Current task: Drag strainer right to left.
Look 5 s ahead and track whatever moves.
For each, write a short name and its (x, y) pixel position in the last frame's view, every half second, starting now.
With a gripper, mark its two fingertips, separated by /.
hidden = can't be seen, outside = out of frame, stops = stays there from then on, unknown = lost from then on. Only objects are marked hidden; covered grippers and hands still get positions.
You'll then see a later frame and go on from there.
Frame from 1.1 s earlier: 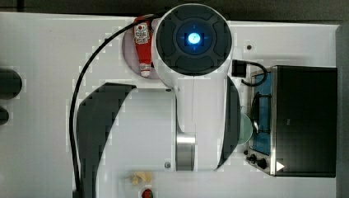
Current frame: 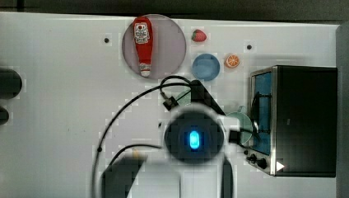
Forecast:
green oval strainer: (195, 124) (195, 124) (191, 124) (177, 124) (165, 122) (152, 121) (138, 120) (120, 117) (108, 110) (94, 109) (83, 109)
gripper: (196, 138)/(176, 111) (189, 139)/(179, 116) (178, 122)/(174, 98) (167, 125)/(165, 104) (154, 128)/(153, 106) (138, 131)/(138, 109) (120, 130)/(120, 107) (106, 123)/(107, 101) (90, 116)/(93, 94) (83, 115)/(85, 93) (65, 114)/(68, 92)

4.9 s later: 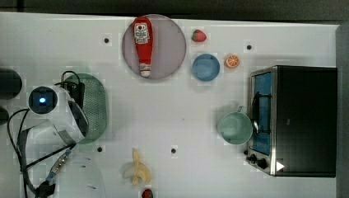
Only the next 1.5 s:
gripper: (68, 114)/(71, 92) (63, 122)/(66, 99) (62, 136)/(58, 111) (80, 126)/(62, 94)

